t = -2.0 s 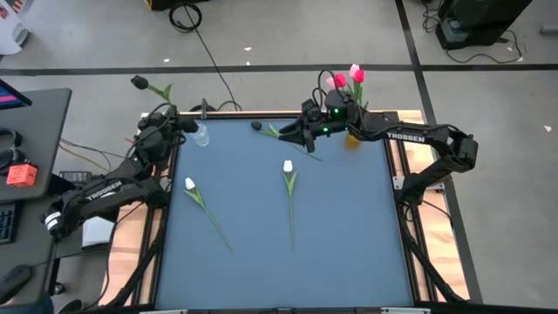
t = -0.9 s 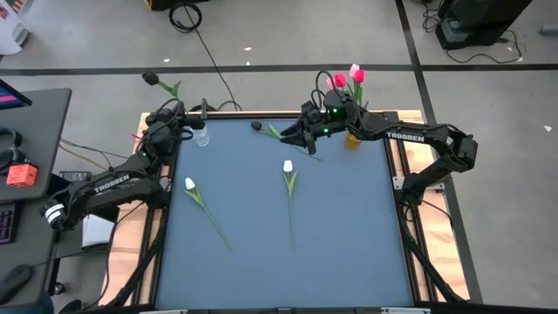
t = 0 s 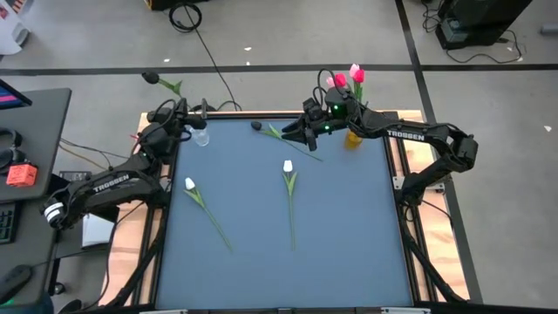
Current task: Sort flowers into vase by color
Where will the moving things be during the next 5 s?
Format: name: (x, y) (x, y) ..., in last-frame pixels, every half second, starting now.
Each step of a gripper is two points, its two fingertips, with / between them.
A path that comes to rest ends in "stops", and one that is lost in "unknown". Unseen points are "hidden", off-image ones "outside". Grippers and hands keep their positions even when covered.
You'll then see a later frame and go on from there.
black tulip: (173, 95) (174, 95) (178, 96) (179, 97) (189, 105) (200, 113) (205, 116) stops
robot's left gripper: (185, 99)/(186, 99) (187, 102)/(188, 102) (187, 102)/(188, 102) (187, 105)/(188, 105) (186, 112)/(191, 112) (188, 125)/(200, 127) (178, 117)/(190, 120) (203, 144)/(209, 149) (213, 158)/(218, 162) stops
robot's right gripper: (282, 137)/(282, 131) (282, 135)/(282, 129) (281, 135)/(282, 129) (282, 135)/(282, 129) (284, 140)/(286, 135) (284, 156)/(288, 150) (286, 162)/(290, 154) (282, 173)/(287, 166) (285, 149)/(290, 143) (292, 147)/(297, 141) (292, 149)/(293, 148)

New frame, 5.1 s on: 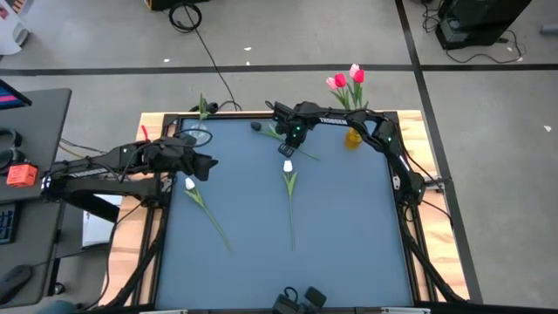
black tulip: (280, 139) (266, 134) (251, 132) (238, 131) (236, 131) (244, 141) (250, 154) (251, 163) (234, 148) (205, 122) (182, 101)
robot's left gripper: (212, 158)/(218, 162) (212, 158)/(218, 162) (221, 158)/(224, 161) (224, 157)/(226, 161) (231, 158)/(234, 164) (232, 157)/(236, 165) (246, 160)/(248, 169) (256, 165)/(256, 173) (247, 162)/(247, 162) (199, 118)/(199, 118) (184, 100)/(184, 101)
robot's right gripper: (292, 149)/(292, 149) (281, 153)/(281, 153) (267, 149)/(267, 149) (251, 159)/(251, 159) (242, 159)/(242, 158) (251, 166)/(251, 166) (254, 175)/(254, 175) (257, 185)/(257, 185) (261, 200)/(265, 196) (267, 203)/(273, 198) (265, 203)/(270, 198)

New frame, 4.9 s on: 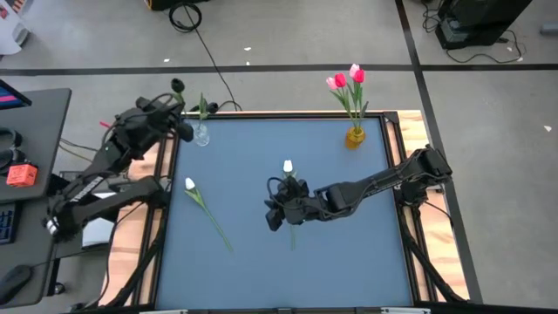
black tulip: (182, 103) (180, 95) (179, 94) (183, 106) (186, 111) (180, 105) (181, 102) (191, 108) (195, 120) stops
robot's left gripper: (184, 103)/(184, 103) (185, 96)/(185, 96) (184, 98)/(184, 98) (193, 114)/(193, 114) (186, 110)/(186, 110) (179, 103)/(179, 103) (182, 100)/(182, 100) (186, 105)/(187, 106) (179, 123)/(191, 125) (175, 130)/(187, 134) (184, 141)/(195, 146)
robot's right gripper: (266, 202)/(270, 197) (265, 202)/(270, 198) (265, 201)/(270, 197) (263, 198)/(268, 193) (263, 199)/(268, 194) (263, 197)/(268, 192) (263, 194)/(267, 189) (264, 193)/(269, 189) (282, 187)/(289, 184) (288, 193)/(295, 190) (287, 196)/(289, 195)

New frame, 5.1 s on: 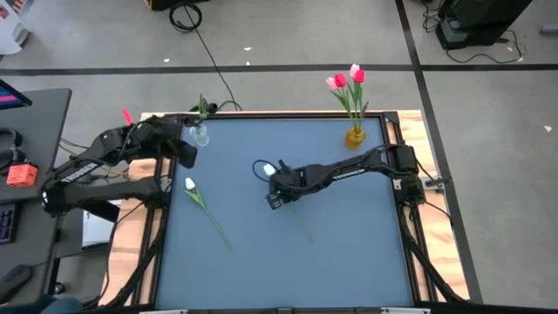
white tulip: (288, 199) (241, 181) (236, 175) (230, 163) (225, 148) (199, 125) (178, 110) (173, 100) (175, 91) (178, 92) (181, 99)
robot's left gripper: (186, 143)/(196, 149) (206, 160)/(211, 169) (229, 163)/(232, 174) (238, 168)/(240, 173) (238, 161)/(238, 161) (208, 121)/(209, 122) (183, 115)/(184, 116) (173, 98)/(174, 98) (178, 85)/(178, 85) (179, 88)/(179, 88) (185, 98)/(186, 98)
robot's right gripper: (284, 196)/(285, 196) (240, 191)/(240, 190) (231, 181)/(231, 180) (231, 179)/(231, 178) (231, 186)/(234, 182) (250, 197)/(255, 192) (260, 189)/(265, 184) (262, 173)/(267, 169) (266, 160)/(271, 156) (268, 164)/(273, 160) (267, 166)/(272, 161)

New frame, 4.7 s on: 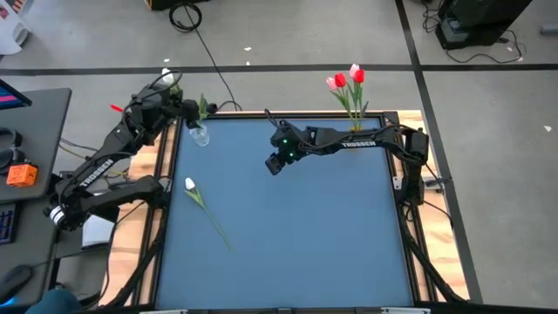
black tulip: (205, 116) (205, 116) (204, 118) (203, 122) (202, 126) (184, 158) (176, 163) (181, 144) (189, 125) stops
black tulip: (194, 124) (194, 124) (192, 124) (188, 123) (185, 123) hidden hidden hidden (180, 123) stops
white tulip: (179, 94) (182, 102) (183, 107) (180, 112) (178, 116) (179, 120) (183, 119) (191, 108) (199, 96) stops
robot's left gripper: (181, 91)/(181, 91) (186, 100)/(187, 100) (177, 110)/(189, 112) (172, 128)/(186, 131) (167, 149)/(181, 152) (174, 148)/(186, 151) (180, 139)/(193, 143) (188, 138)/(201, 143) (193, 111)/(206, 116) (184, 116)/(196, 123) (183, 80)/(196, 90)
robot's right gripper: (268, 164)/(273, 160) (267, 166)/(272, 162) (269, 166)/(274, 161) (270, 174)/(275, 170) (270, 188)/(275, 183) (270, 198)/(276, 194) (268, 203)/(275, 200) (269, 204)/(276, 201) (269, 194)/(275, 190) (269, 188)/(275, 185) (269, 185)/(276, 182)

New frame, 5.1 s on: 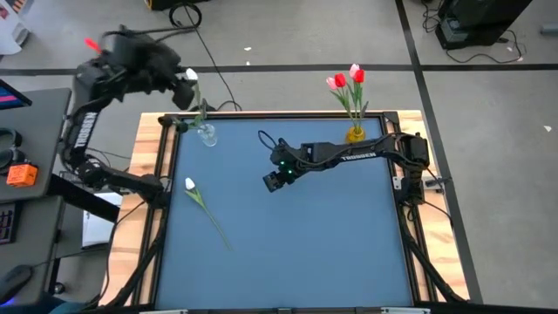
white tulip: (204, 208) (204, 208) (204, 208) (204, 208) (204, 208) (204, 208) (205, 209) (205, 210) (215, 195) (239, 156) (263, 116)
robot's left gripper: (184, 72)/(196, 84) (223, 120)/(225, 132) (233, 181)/(236, 192) (229, 214)/(237, 219) (210, 210)/(220, 211) (200, 206)/(210, 205) (196, 201)/(206, 199) (195, 206)/(205, 204) (203, 204)/(204, 204) (241, 200)/(242, 200) (263, 126)/(264, 126)
robot's right gripper: (269, 185)/(276, 182) (268, 192)/(274, 189) (271, 214)/(278, 211) (294, 228)/(302, 224) (306, 233)/(313, 227) (306, 232)/(312, 226) (307, 233)/(313, 227) (308, 234)/(313, 227) (306, 229)/(311, 222) (305, 235)/(309, 228) (302, 228)/(307, 221)

